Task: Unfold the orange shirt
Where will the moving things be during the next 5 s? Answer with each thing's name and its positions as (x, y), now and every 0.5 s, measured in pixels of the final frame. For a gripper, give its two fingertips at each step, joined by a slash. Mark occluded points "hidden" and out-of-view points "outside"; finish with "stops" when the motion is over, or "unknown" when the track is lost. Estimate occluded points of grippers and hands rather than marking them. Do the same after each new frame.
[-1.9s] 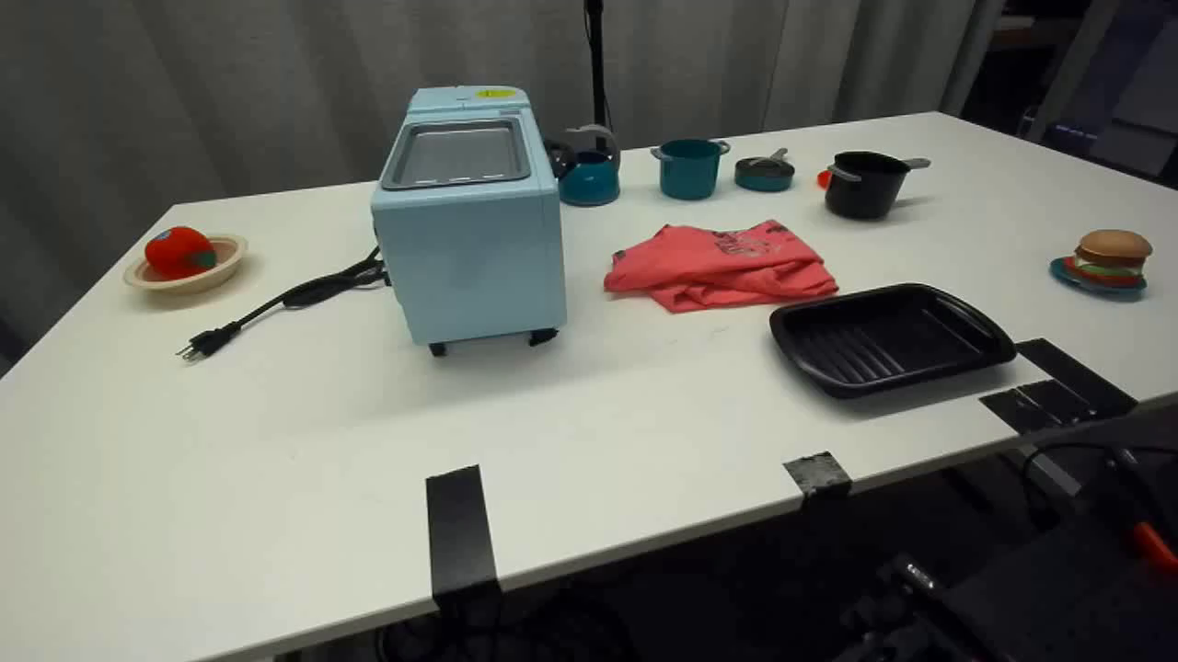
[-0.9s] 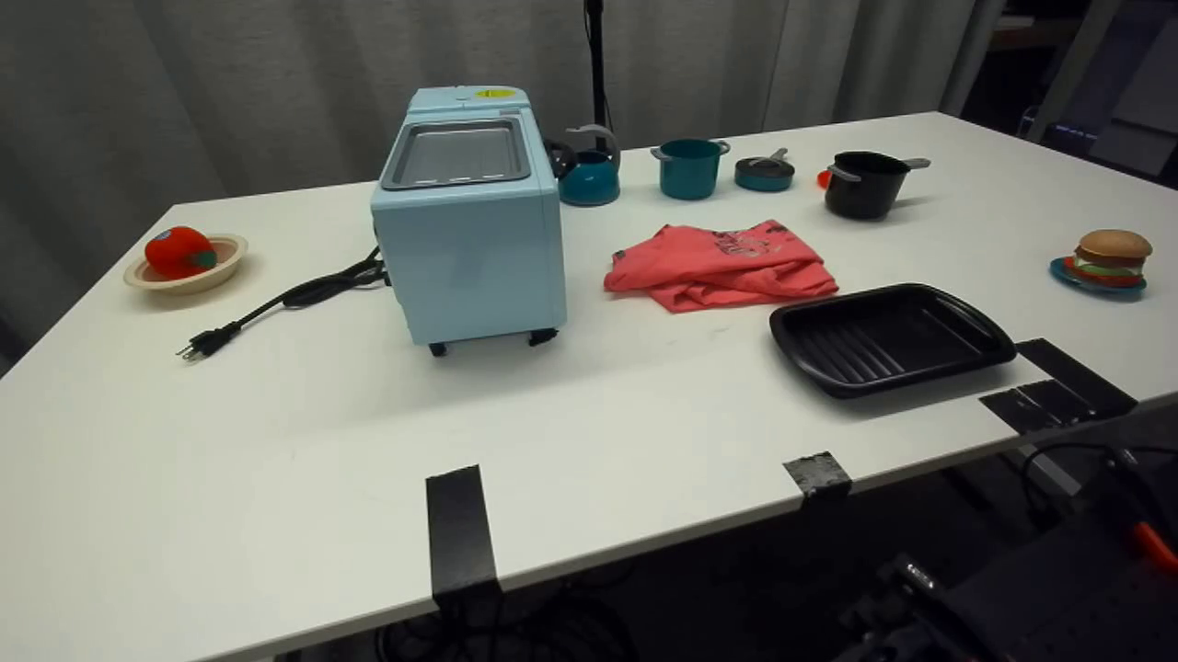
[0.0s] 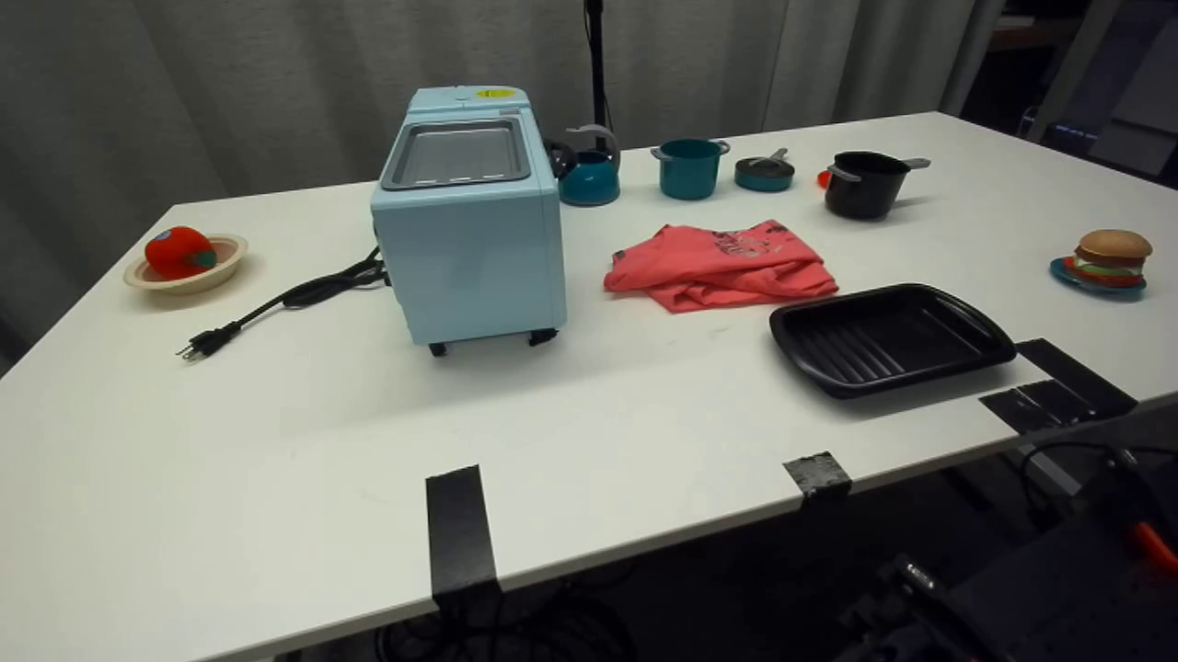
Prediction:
gripper: outside (875, 28)/(796, 36) (771, 93)/(698, 99) (749, 105)/(676, 109) (752, 127)/(682, 135) (723, 183)/(657, 193) (685, 203)/(622, 214) (669, 222)/(609, 233) (690, 242)/(633, 253) (687, 251)/(641, 260) (668, 250)/(654, 253)

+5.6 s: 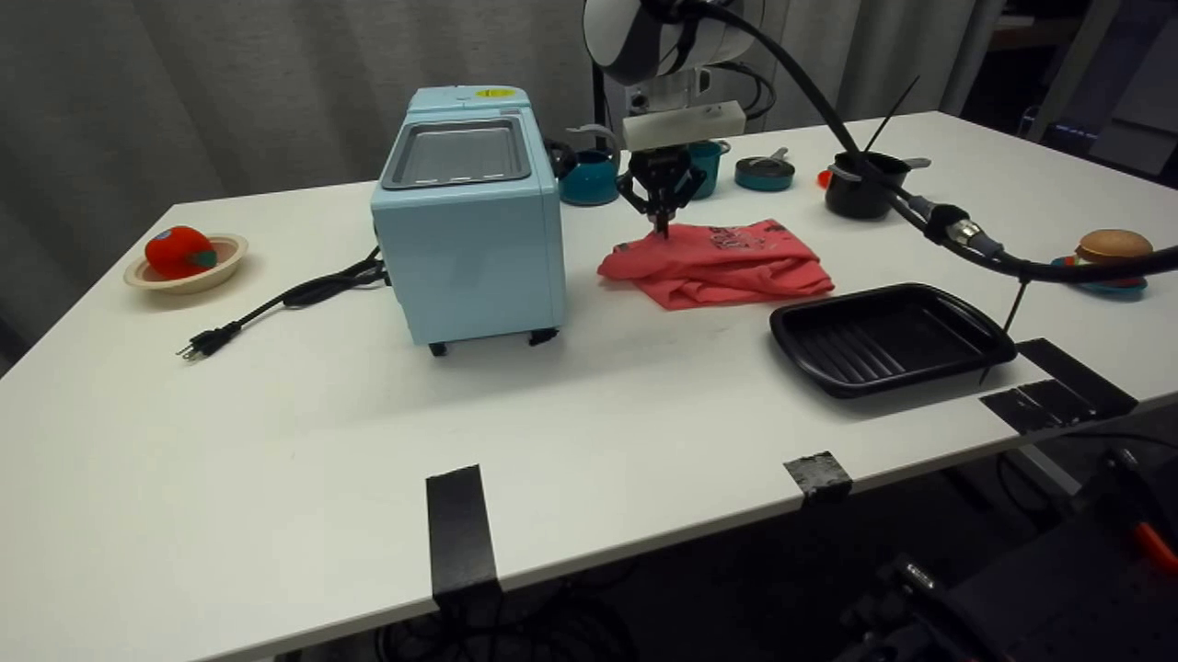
orange shirt: (718, 263) (711, 250) (718, 241) (745, 237) (787, 238) (826, 243) stops
gripper: (663, 235)/(661, 236) (672, 190)/(670, 190) (737, 163)/(735, 163) (835, 150)/(833, 150) (933, 162)/(930, 162) (997, 172)/(986, 171) (1023, 170)/(969, 162) (992, 142)/(921, 131) (877, 135)/(812, 124) (850, 173)/(787, 165) (855, 211)/(793, 206)

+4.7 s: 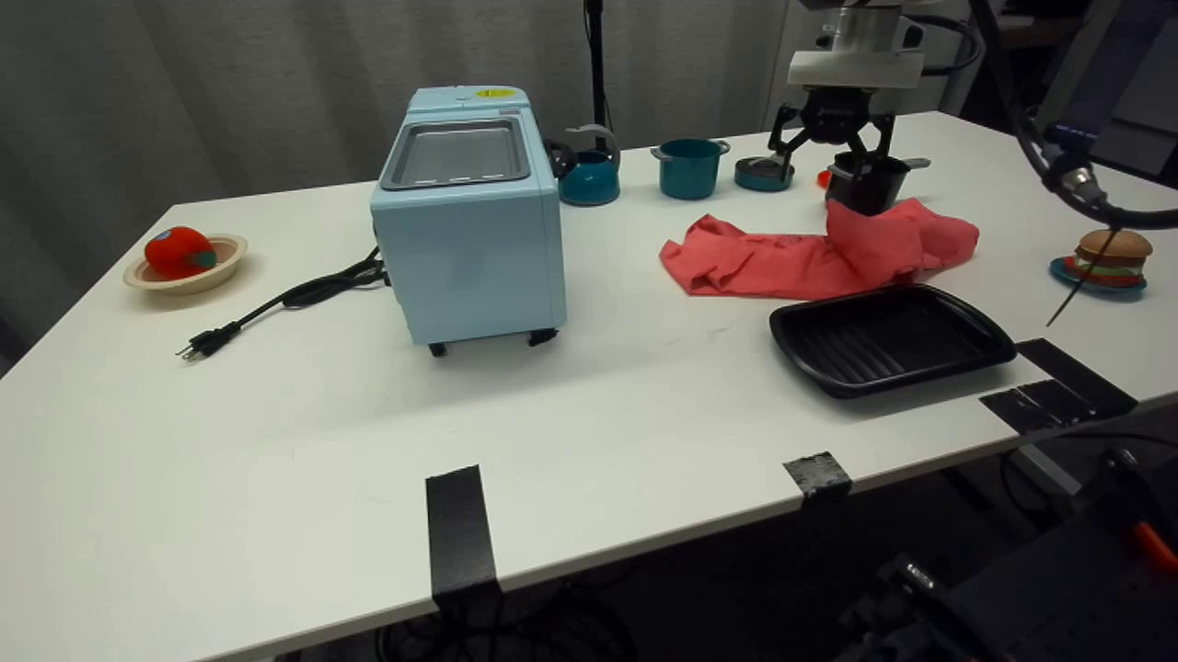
orange shirt: (823, 252) (823, 252) (823, 252) (832, 250) (847, 245) (843, 248) stops
gripper: (851, 190)/(788, 182) (857, 216)/(802, 212) (857, 220)/(840, 219) (887, 207)/(884, 207) (968, 184)/(960, 183) (993, 175)/(941, 169) (925, 161)/(857, 150) (827, 181)/(766, 167) (782, 202)/(751, 195) (759, 212)/(758, 212) (740, 247)/(740, 247)

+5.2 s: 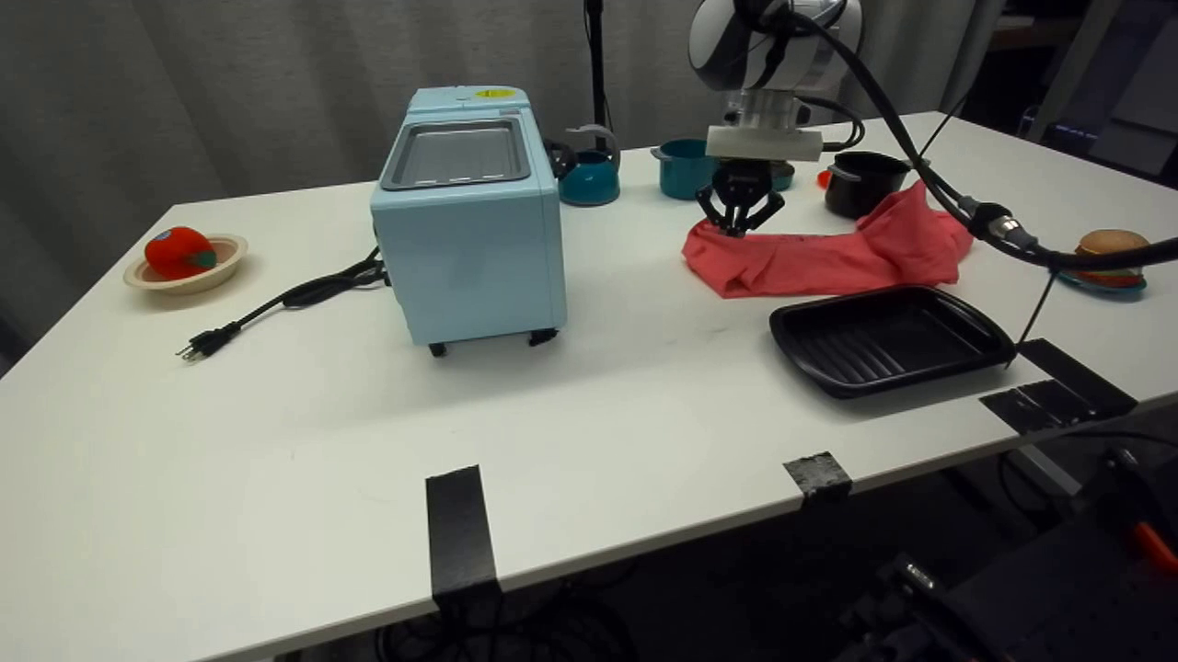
orange shirt: (834, 252) (792, 256) (768, 257) stops
gripper: (730, 254)/(729, 254) (688, 260)/(688, 260) (659, 259)/(658, 259) (645, 250)/(645, 250) (669, 208)/(669, 208) (725, 164)/(724, 164) (791, 139)/(791, 139) (843, 129)/(816, 126) (845, 131)/(816, 128) (870, 140)/(803, 132) (901, 154)/(824, 142)

